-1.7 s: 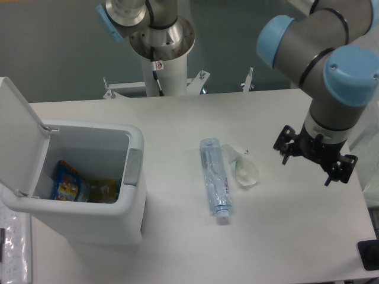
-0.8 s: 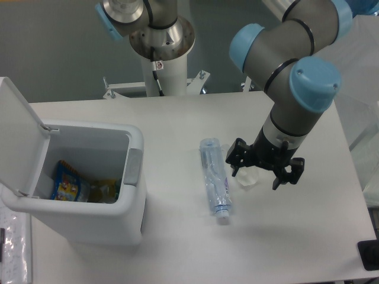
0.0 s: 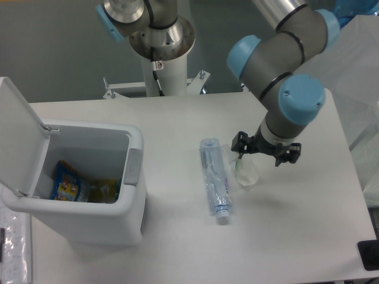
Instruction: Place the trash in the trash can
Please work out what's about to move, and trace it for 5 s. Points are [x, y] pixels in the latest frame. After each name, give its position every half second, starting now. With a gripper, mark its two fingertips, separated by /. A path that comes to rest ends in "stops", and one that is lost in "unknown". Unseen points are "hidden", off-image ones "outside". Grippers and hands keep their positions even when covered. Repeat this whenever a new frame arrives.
crumpled white plastic wrapper: [243, 167] [243, 167] [243, 167] [246, 171] [253, 178] [260, 185] [254, 195] [208, 191] [123, 171] [92, 167] [97, 181]
gripper: [277, 165]/[243, 157] [271, 158]/[238, 153] [264, 152]/[232, 148] [259, 160]/[233, 159] [245, 160]/[245, 160] [264, 168]/[264, 168] [272, 179]/[272, 179] [221, 169]/[221, 169] [132, 141]/[132, 141] [104, 143]/[72, 126] [148, 179]/[102, 158]

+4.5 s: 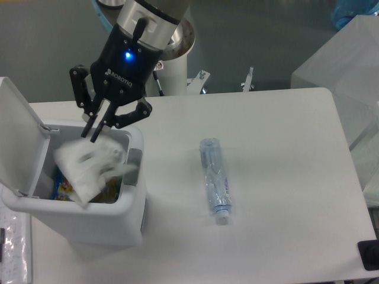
crumpled white plastic wrapper: [92, 167] [97, 181] [99, 188] stops
gripper: [104, 143]/[72, 126] [148, 179]/[102, 158] [251, 193]/[208, 184] [267, 201]/[230, 200] [256, 212]/[221, 212] [246, 215]/[212, 214] [246, 218]/[213, 218] [234, 218]/[212, 218] [230, 215]/[215, 215] [225, 215]/[221, 215] [234, 217]/[232, 217]

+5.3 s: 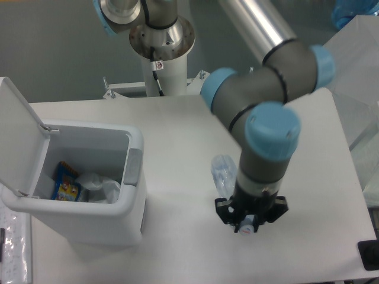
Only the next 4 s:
clear plastic bottle: [233, 193] [216, 188] [198, 183] [151, 160] [102, 159] [106, 179] [108, 190] stops
gripper: [247, 230]/[245, 230] [249, 225]/[246, 224] [220, 194]/[217, 193] [165, 161]/[161, 159] [101, 165]/[97, 161] [97, 178]/[62, 150] [134, 181]/[88, 145] [252, 195]/[202, 176] [303, 203]/[257, 195]

